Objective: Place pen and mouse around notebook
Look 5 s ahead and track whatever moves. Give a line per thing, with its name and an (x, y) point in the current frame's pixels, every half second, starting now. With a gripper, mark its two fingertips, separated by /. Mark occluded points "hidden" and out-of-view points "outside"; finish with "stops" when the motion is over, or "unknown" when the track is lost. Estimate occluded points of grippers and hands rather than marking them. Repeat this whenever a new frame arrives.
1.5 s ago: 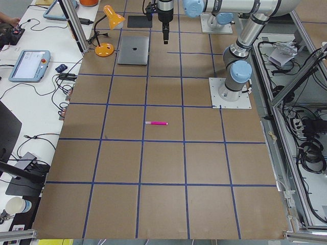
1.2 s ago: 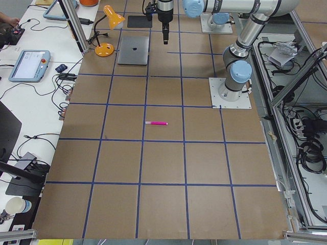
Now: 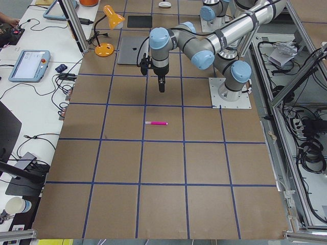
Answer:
pink pen: (156, 123) (156, 123) (156, 123) (156, 123) (156, 123) (156, 124) (156, 124) (155, 120) (153, 109) (152, 92) (151, 75)
white computer mouse: (165, 5) (165, 5) (165, 5) (165, 5) (157, 6) (148, 8) (140, 9) (138, 15) (138, 19) stops
right gripper: (162, 92)/(162, 86) (158, 104)/(158, 98) (154, 117)/(154, 110) (150, 129)/(150, 123) (150, 129)/(150, 123) (150, 128)/(150, 124) (150, 127)/(150, 124) (151, 123)/(150, 120) (151, 112)/(150, 109) (151, 95)/(149, 93) (150, 78)/(148, 76)
left gripper: outside outside outside (166, 7)/(166, 3) (157, 8)/(157, 5) (149, 10)/(149, 6) (140, 12)/(140, 8) (138, 18)/(138, 14) (138, 18)/(139, 14) (140, 13)/(140, 9) (142, 8)/(142, 5)

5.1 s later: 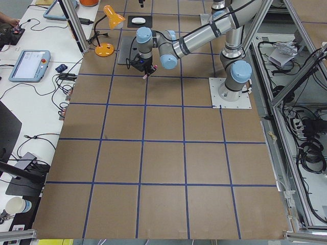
pink pen: (150, 72) (153, 63) (155, 53) stops
right gripper: (150, 74)/(148, 73) (153, 65)/(150, 64) (156, 55)/(153, 55) (158, 53)/(155, 53) (161, 52)/(153, 51) (160, 52)/(152, 53) (157, 54)/(152, 56) (153, 57)/(151, 56) (151, 59)/(152, 54) (156, 55)/(156, 51) (160, 52)/(160, 48)

